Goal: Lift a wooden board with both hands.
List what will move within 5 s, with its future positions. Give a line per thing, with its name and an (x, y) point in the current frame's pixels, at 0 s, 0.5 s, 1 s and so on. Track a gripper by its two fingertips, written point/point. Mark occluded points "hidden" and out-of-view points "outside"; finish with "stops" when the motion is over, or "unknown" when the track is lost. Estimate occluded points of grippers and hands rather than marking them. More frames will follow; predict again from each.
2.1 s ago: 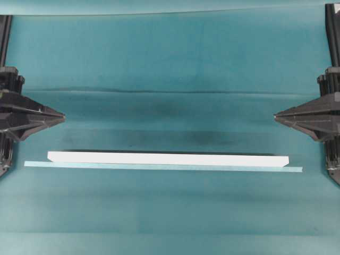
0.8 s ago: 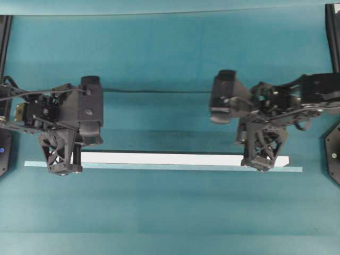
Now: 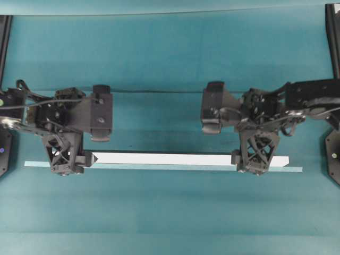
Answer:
long white board: (168, 159) (168, 159) (168, 159) (168, 159) (168, 159) (168, 158) (167, 157) (167, 156) (166, 153) (167, 146) (171, 135)
robot's left gripper: (100, 122)/(100, 161) (102, 132)/(101, 168) (107, 135)/(107, 170) (105, 137)/(105, 171) (104, 140)/(106, 173) (105, 155)/(105, 162) (105, 156)/(105, 163) (104, 156)/(104, 163) (99, 148)/(99, 156) (94, 141)/(95, 149) (94, 131)/(94, 140)
robot's right gripper: (231, 164)/(234, 128) (228, 169)/(232, 135) (226, 172)/(230, 140) (224, 175)/(227, 144) (223, 175)/(227, 144) (224, 165)/(225, 157) (224, 166)/(225, 157) (225, 166)/(226, 157) (228, 161)/(229, 151) (232, 153)/(233, 143) (241, 144)/(242, 133)

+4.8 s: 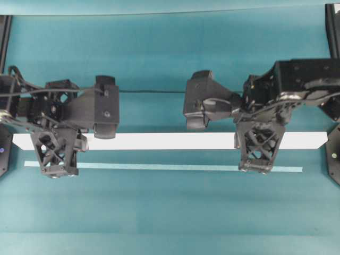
long white board: (170, 141) (173, 127) (173, 116) (173, 107) (173, 104) (173, 100) (173, 101) (173, 117) (171, 131) (169, 141) (168, 149)
robot's left gripper: (95, 135)/(95, 144) (92, 123)/(92, 133) (88, 105)/(88, 115) (83, 94)/(83, 105) (82, 88)/(82, 99) (84, 89)/(85, 100) (86, 89)/(86, 100) (97, 109)/(97, 118) (104, 125)/(104, 133) (109, 137)/(109, 145) (113, 144)/(114, 151)
robot's right gripper: (239, 148)/(240, 137) (244, 133)/(245, 121) (249, 123)/(250, 111) (251, 114)/(252, 101) (251, 109)/(253, 95) (251, 109)/(253, 95) (251, 107)/(253, 93) (243, 123)/(245, 111) (234, 137)/(235, 127) (228, 147)/(228, 137) (224, 156)/(224, 147)

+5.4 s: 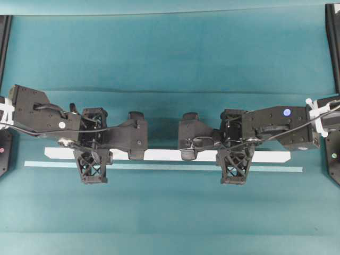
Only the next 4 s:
robot's left gripper: (112, 150)/(112, 157) (114, 153)/(114, 160) (113, 154)/(113, 161) (116, 154)/(115, 161) (113, 152)/(113, 162) (111, 140)/(110, 174) (111, 130)/(109, 168) (97, 114)/(94, 158) (84, 101)/(79, 150)
robot's right gripper: (220, 162)/(220, 153) (220, 163)/(220, 155) (219, 164)/(219, 156) (218, 165)/(219, 156) (218, 169)/(219, 153) (216, 179)/(218, 146) (217, 166)/(219, 130) (242, 144)/(244, 103) (277, 135)/(277, 90)

